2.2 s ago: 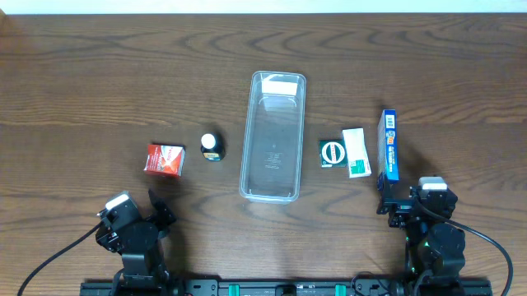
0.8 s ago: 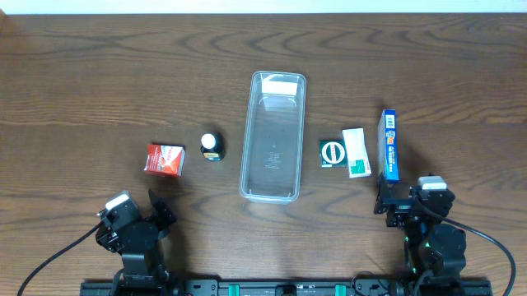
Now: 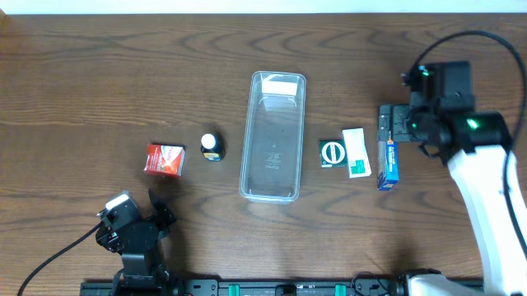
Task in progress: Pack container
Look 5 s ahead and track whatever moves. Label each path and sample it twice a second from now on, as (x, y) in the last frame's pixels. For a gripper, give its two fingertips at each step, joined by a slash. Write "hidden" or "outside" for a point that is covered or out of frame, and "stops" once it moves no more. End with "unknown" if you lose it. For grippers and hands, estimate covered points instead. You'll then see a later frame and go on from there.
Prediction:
blue and white box: (388, 150) (388, 150) (386, 144) (374, 124) (315, 104) (278, 117) (268, 122) (265, 122) (275, 125) (282, 127) (282, 127)
robot's right gripper: (380, 120)/(422, 119) (378, 135)/(406, 138) (385, 143)/(393, 144) (381, 114)/(381, 114) (313, 97)/(313, 97) (282, 112)/(282, 112) (279, 102)/(291, 106) (266, 103)/(266, 103) (257, 117)/(257, 117) (275, 112)/(275, 112) (290, 120)/(290, 120)

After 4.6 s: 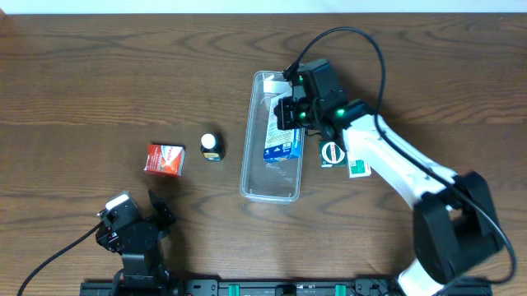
blue and white box: (282, 127) (282, 127) (282, 127) (282, 130) (282, 133) (282, 135) (282, 134) (284, 131) (290, 123) (292, 119) (292, 119)
clear plastic container: (273, 136) (273, 136) (273, 136) (277, 137) (280, 138) (282, 138) (282, 138) (283, 136) (285, 132) stops
robot's right gripper: (276, 110)/(276, 110) (292, 126)/(292, 126) (283, 102)/(283, 102) (290, 126)/(290, 126) (295, 139)/(295, 139) (282, 139)/(282, 139) (267, 162)/(267, 162) (264, 160)/(264, 160) (272, 148)/(272, 148) (283, 129)/(284, 128) (316, 118)/(338, 117)

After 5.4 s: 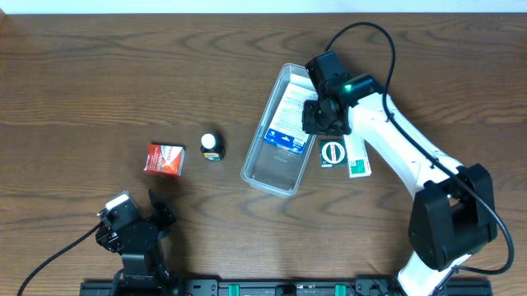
white box with green label: (357, 153) (357, 153) (357, 153) (357, 153) (357, 153) (357, 153) (357, 153) (361, 153) (366, 153) (369, 155) (333, 120)
robot's right gripper: (310, 126)/(322, 127) (312, 123)/(317, 123) (309, 121)/(317, 121) (309, 117)/(327, 119) (334, 113)/(350, 115) (344, 138)/(378, 136) (346, 152)/(373, 151) (352, 152)/(376, 152) (357, 150)/(377, 151) (359, 153)/(373, 154) (333, 108)/(347, 108)

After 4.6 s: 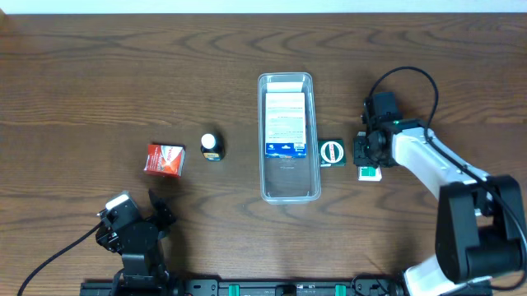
white box with green label: (370, 156) (324, 110) (286, 108) (274, 114) stops
robot's right gripper: (360, 156)/(373, 157) (317, 104)/(330, 102) (270, 111)/(283, 111) (266, 113)/(276, 114) (275, 114)/(280, 114) (285, 110)/(289, 110) (282, 114)/(286, 114) (280, 112)/(284, 112) (279, 113)/(281, 113) (278, 107)/(285, 106) (359, 110)/(391, 118)

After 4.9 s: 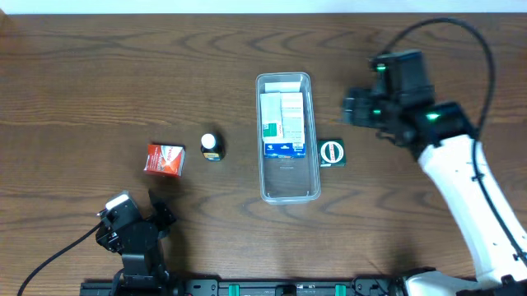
dark green box with white circle: (332, 152) (332, 152) (332, 152) (332, 152) (333, 152) (336, 152) hidden hidden (288, 123) stops
robot's right gripper: (347, 104)/(379, 110) (348, 142)/(376, 147) (315, 145)/(343, 140) (318, 149)/(348, 145) (321, 152)/(348, 150) (326, 143)/(349, 142) (304, 128)/(327, 126) (269, 108)/(291, 108) (274, 110)/(305, 112) (275, 104)/(304, 105) (378, 78)/(426, 94)

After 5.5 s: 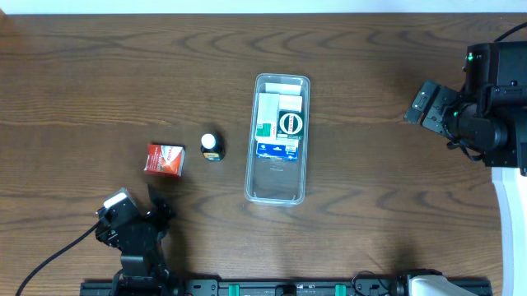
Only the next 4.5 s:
red and white box: (165, 160) (165, 160) (165, 160) (165, 160) (165, 160) (164, 158) (171, 149) (222, 126) hidden hidden
robot's left gripper: (110, 207)/(149, 185) (113, 182)/(155, 163) (129, 151)/(171, 142) (134, 155)/(173, 152) (144, 159)/(181, 159) (151, 169)/(179, 169) (142, 155)/(171, 154) (212, 131)/(244, 137) (263, 162)/(293, 163) (262, 171)/(294, 170)

